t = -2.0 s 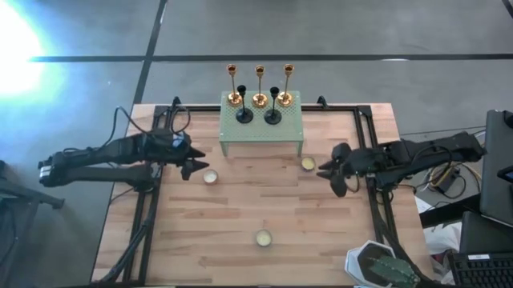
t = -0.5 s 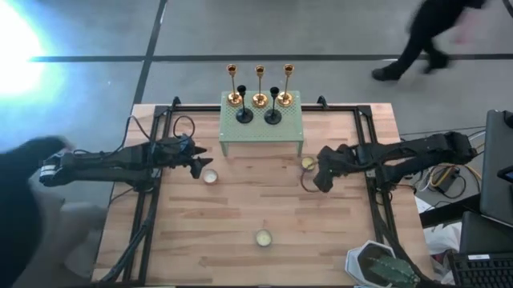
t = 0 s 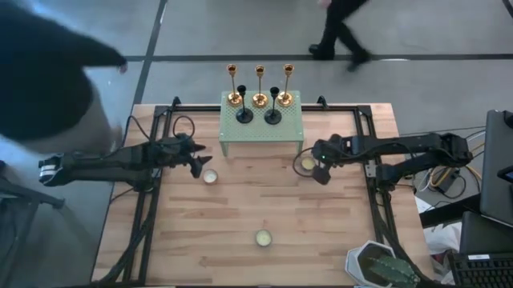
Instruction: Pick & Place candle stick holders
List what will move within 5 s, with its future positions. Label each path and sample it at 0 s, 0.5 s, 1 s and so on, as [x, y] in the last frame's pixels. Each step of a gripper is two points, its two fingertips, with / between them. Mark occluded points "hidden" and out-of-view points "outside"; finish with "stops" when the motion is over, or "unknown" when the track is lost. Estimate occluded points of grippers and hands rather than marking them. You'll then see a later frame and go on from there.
robot's right gripper: [313, 168]/[321, 154] [309, 172]/[314, 157] [304, 173]/[310, 158] [305, 170]/[311, 155] [302, 176]/[307, 162] [300, 178]/[304, 165] [300, 180]/[305, 166] [301, 180]/[305, 168] [301, 180]/[306, 168] [304, 179]/[308, 168] [304, 172]/[309, 160]

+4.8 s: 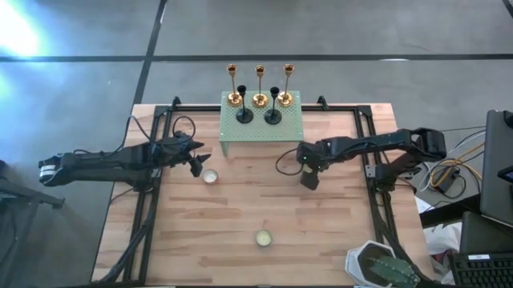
yellow tealight candle: [309, 166] [309, 154] [308, 141] [305, 130] [297, 127] [295, 126] [293, 125] stops
robot's right gripper: [303, 177]/[308, 165] [304, 166]/[308, 153] [300, 152]/[305, 139] [299, 142]/[304, 129] [292, 139]/[295, 125] [290, 134]/[296, 122] [289, 133]/[296, 122] stops

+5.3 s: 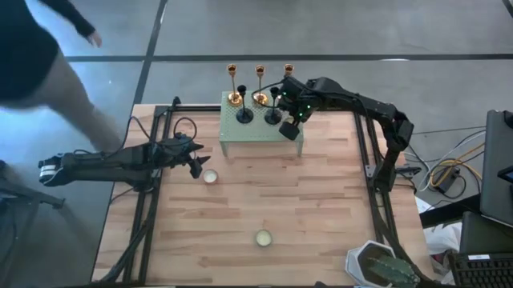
robot's right gripper: [285, 131]/[293, 118] [292, 132]/[301, 117] [296, 158]/[300, 140] [279, 207]/[278, 187] [273, 232]/[274, 212] [264, 246]/[262, 225] [263, 247]/[261, 226] [265, 246]/[263, 226] [263, 250]/[262, 230] stops

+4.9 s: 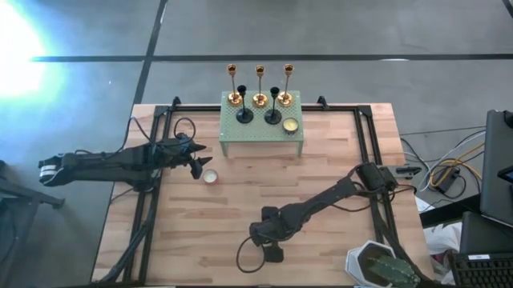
pale green tealight candle: [264, 238] [265, 229] [267, 220] [269, 205] [269, 164] [265, 146] [262, 140] [263, 135] [262, 131] [260, 129] [259, 126]
robot's right gripper: [264, 250]/[263, 231] [262, 245]/[261, 230] [268, 237]/[269, 221] [268, 218]/[269, 203] [262, 176]/[268, 163] [257, 157]/[263, 147] [252, 149]/[260, 140] [254, 146]/[263, 136] [254, 138]/[263, 127] stops

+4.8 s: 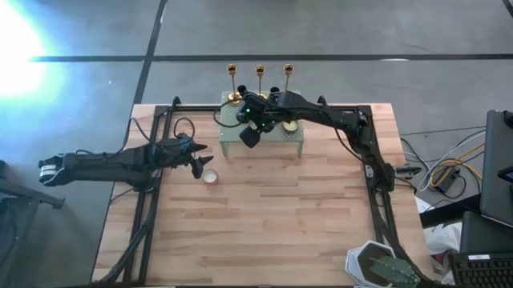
robot's right gripper: [251, 134]/[261, 125] [254, 133]/[265, 125] [254, 131]/[266, 124] [255, 133]/[267, 126] [256, 134]/[268, 127] [255, 134]/[268, 127] [254, 136]/[268, 127] [254, 136]/[269, 126] [253, 135]/[268, 126] [255, 133]/[270, 124] [258, 133]/[273, 123]

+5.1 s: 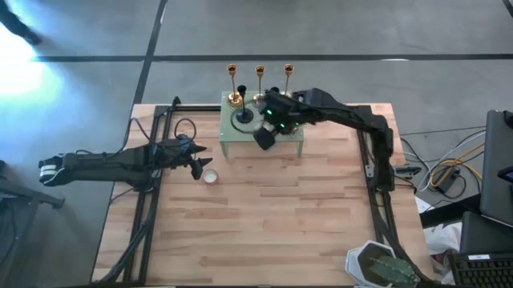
pink tealight candle: [210, 177] [210, 177] [210, 177] [210, 177] [210, 177] [210, 177] [210, 177] [210, 177] [210, 177] [212, 165] [214, 150]
robot's left gripper: [207, 148]/[213, 158] [211, 153]/[215, 164] [207, 171]/[208, 181] [209, 170]/[212, 185] [208, 165]/[209, 182] [210, 168]/[211, 184] [211, 173]/[213, 188] [212, 172]/[215, 187] [213, 172]/[216, 185] [204, 173]/[207, 186] [208, 165]/[214, 177]
robot's right gripper: [261, 136]/[275, 125] [292, 167]/[304, 147] [310, 173]/[323, 154] [317, 175]/[329, 158] [314, 178]/[324, 161] stops

